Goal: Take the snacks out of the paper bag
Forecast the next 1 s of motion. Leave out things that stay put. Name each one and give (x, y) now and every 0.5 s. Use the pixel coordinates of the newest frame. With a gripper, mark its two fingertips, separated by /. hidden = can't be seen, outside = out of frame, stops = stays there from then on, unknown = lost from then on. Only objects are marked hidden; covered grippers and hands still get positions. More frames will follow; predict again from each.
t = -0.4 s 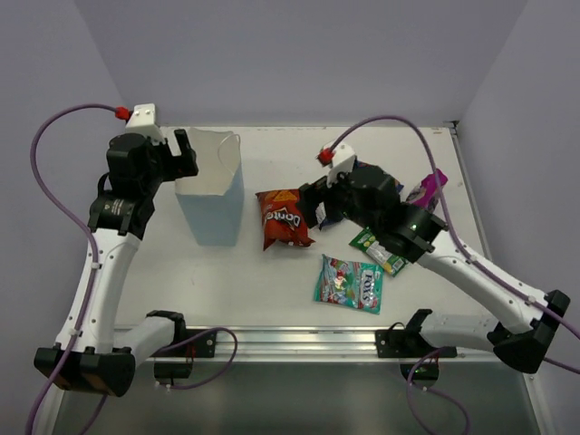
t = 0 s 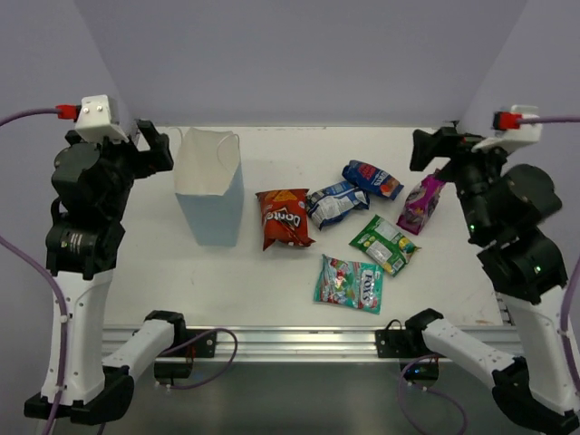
robot's left gripper: (122, 141)/(166, 136) (76, 156)/(128, 150) (67, 173)/(119, 165)
robot's right gripper: (416, 129)/(463, 132) (512, 192)/(560, 199) (505, 209)/(553, 213)

